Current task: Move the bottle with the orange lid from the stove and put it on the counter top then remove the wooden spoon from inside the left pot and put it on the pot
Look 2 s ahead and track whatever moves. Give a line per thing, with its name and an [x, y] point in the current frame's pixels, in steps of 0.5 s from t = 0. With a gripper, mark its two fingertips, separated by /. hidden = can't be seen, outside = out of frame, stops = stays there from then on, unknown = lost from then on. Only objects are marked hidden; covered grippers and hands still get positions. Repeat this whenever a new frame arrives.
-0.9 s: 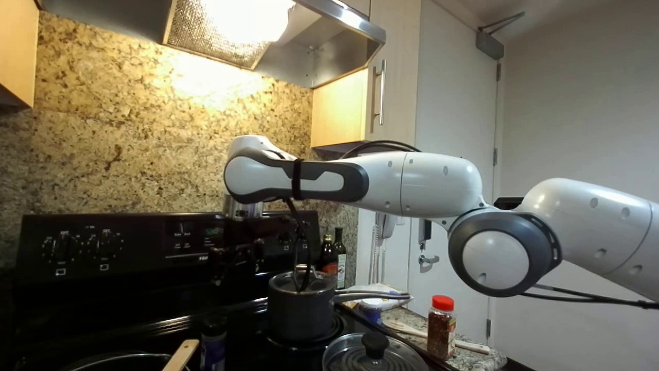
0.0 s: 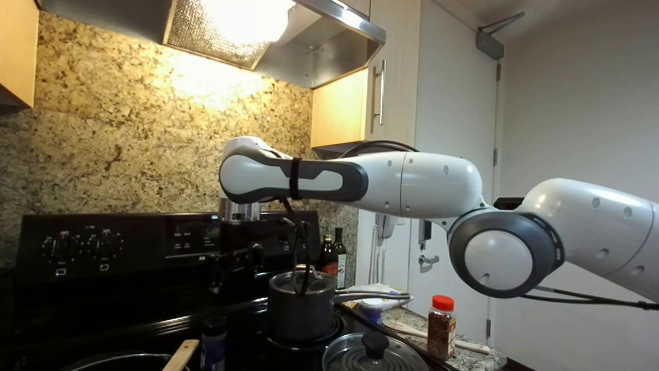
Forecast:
gripper: [250, 289]/[219, 302] [253, 287]/[222, 301] [237, 277]/[202, 286] [237, 275]/[202, 284] [244, 277]/[208, 287]

